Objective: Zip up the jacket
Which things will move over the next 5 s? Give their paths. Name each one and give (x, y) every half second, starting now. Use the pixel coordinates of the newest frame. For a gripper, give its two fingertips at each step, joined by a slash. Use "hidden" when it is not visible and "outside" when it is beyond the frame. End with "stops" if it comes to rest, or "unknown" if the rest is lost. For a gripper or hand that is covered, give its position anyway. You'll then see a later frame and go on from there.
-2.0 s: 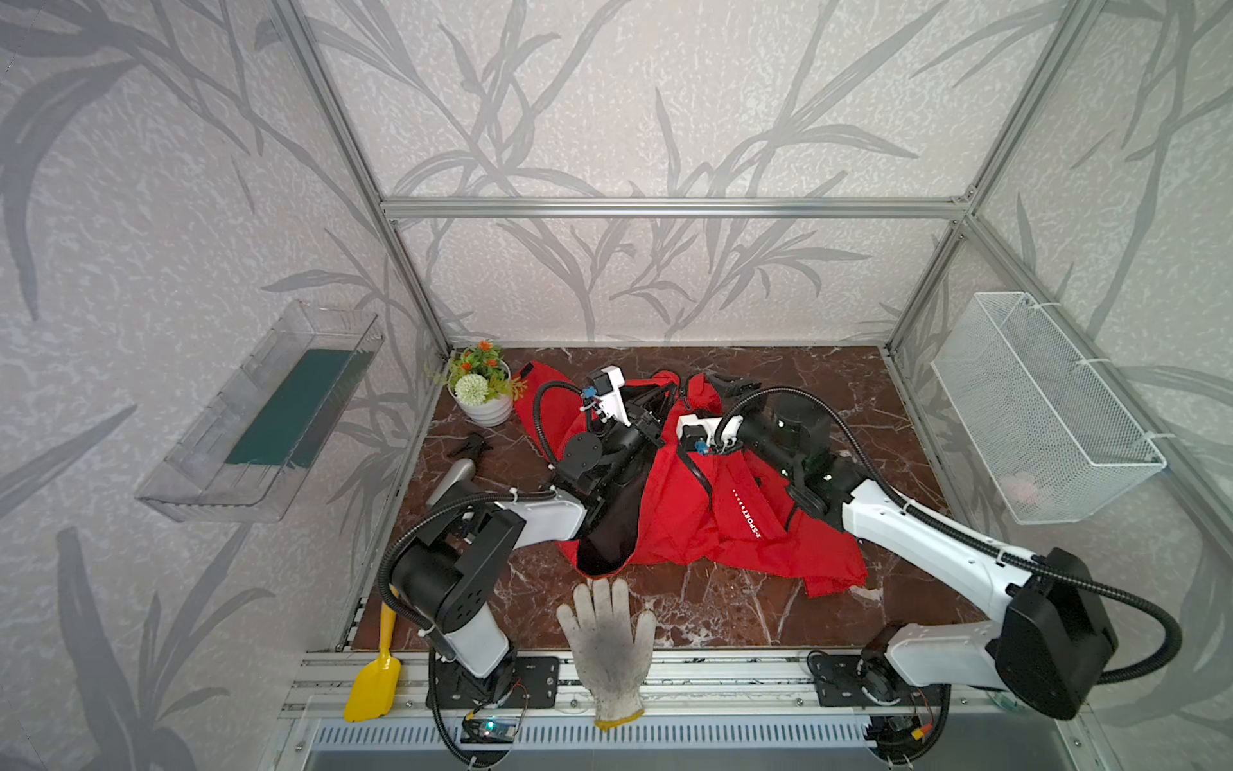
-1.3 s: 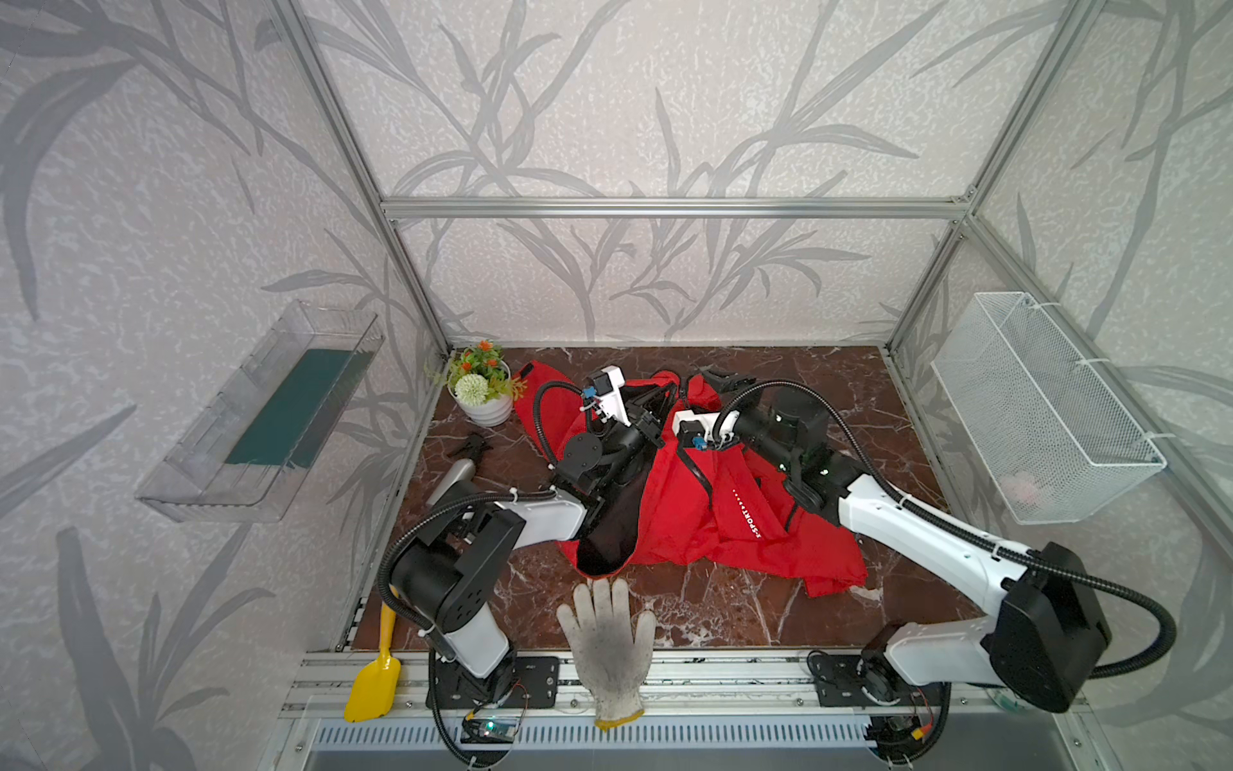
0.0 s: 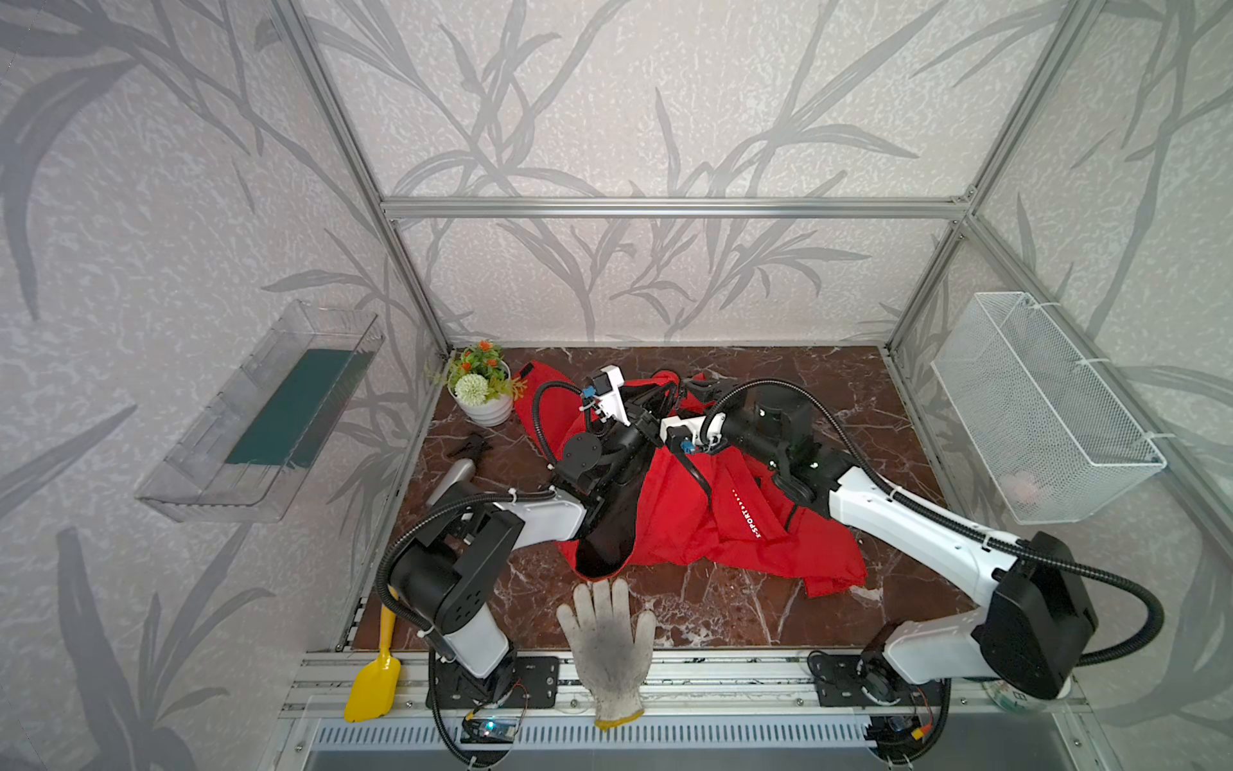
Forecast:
left gripper: (661, 399)/(665, 405) (659, 399)/(663, 405) (659, 399)/(663, 405) (656, 400)/(660, 406) (652, 402)/(655, 408) (648, 409)/(652, 414) (645, 419)/(649, 425) (643, 427)/(645, 432) stops
right gripper: (680, 385)/(692, 380) (676, 387)/(686, 384) (676, 387)/(686, 384) (675, 389)/(685, 385) (670, 393)/(678, 389) (664, 400)/(669, 395) (660, 411)/(665, 406) (658, 419)/(661, 413) (651, 421)/(655, 416) stops

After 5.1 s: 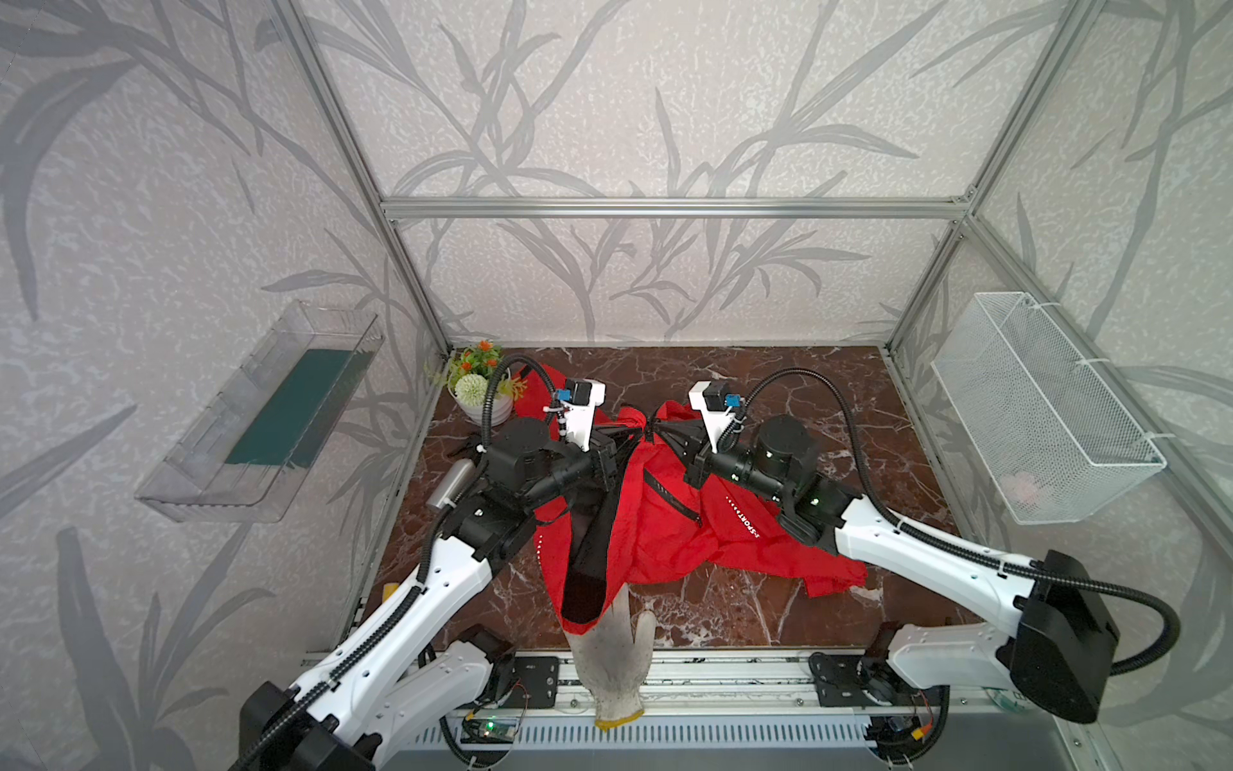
right gripper: (651, 428)/(655, 422) (653, 424)/(659, 416) (658, 415)/(673, 397) (651, 422)/(663, 402) (644, 429)/(651, 413) (640, 428)/(645, 419) (634, 432)/(638, 426) (634, 432)/(638, 426) (635, 431)/(638, 425) (645, 417)/(649, 412) (655, 403)/(659, 399)

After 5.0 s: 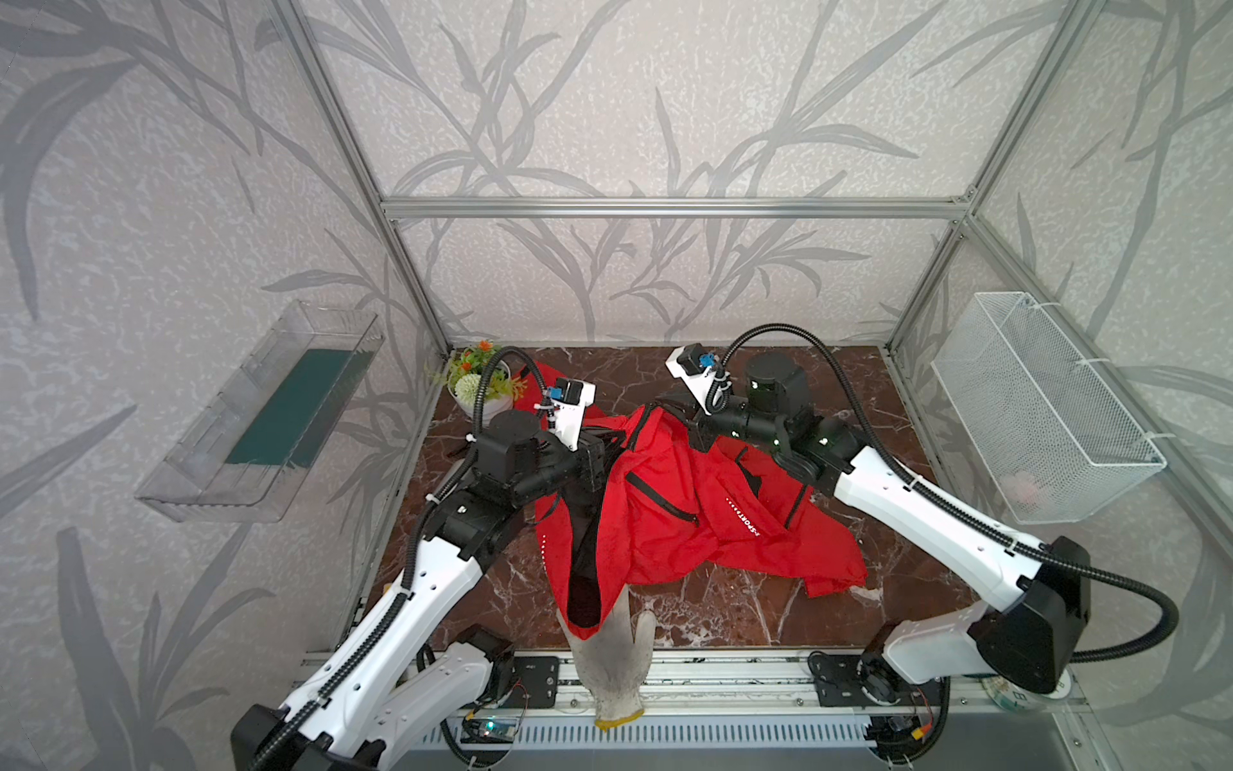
red jacket: (678, 499) (679, 455) (691, 386) (706, 432) (693, 450) (688, 456) (684, 461) stops
left gripper: (622, 436)/(624, 441) (604, 392)/(606, 400) (573, 344)/(573, 354) (560, 454)/(560, 461) (532, 476)/(532, 483) (524, 492)/(524, 500) (536, 500)/(535, 510) (624, 476)/(616, 499) (669, 497)/(663, 514) (684, 513)/(682, 520) (670, 505)/(665, 520)
right gripper: (655, 403)/(659, 399) (693, 345)/(697, 338) (782, 300)/(784, 293) (814, 439)/(816, 433) (820, 485)/(822, 479) (833, 502)/(835, 495) (831, 508)/(834, 498) (765, 472)/(774, 453) (746, 485)/(750, 469) (749, 520)/(752, 511) (760, 534)/(762, 526)

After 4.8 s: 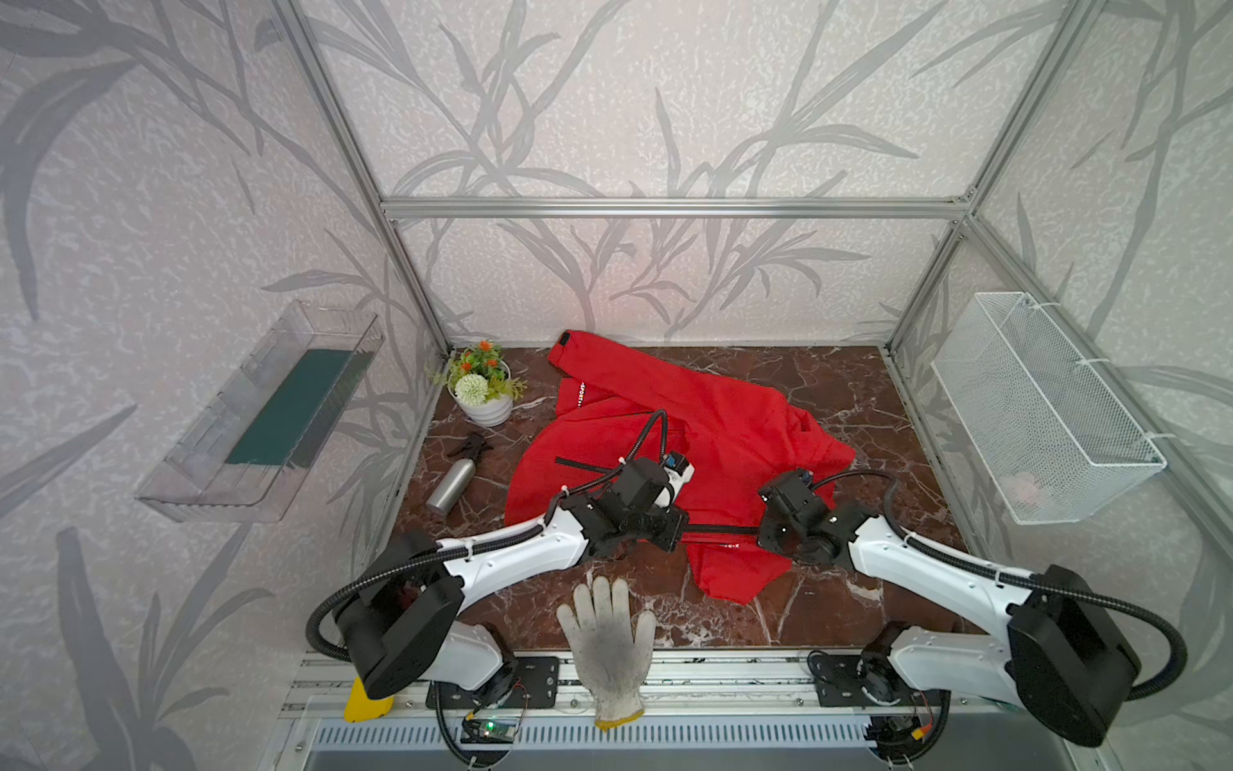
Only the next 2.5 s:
left gripper: (686, 522)/(684, 528) (645, 480)/(638, 507) (567, 462)/(580, 474) (519, 454)/(545, 457) (515, 460)/(544, 462) (512, 463)/(543, 465)
right gripper: (757, 534)/(759, 526) (765, 534)/(767, 526) (779, 489)/(796, 484) (787, 464)/(813, 460) stops

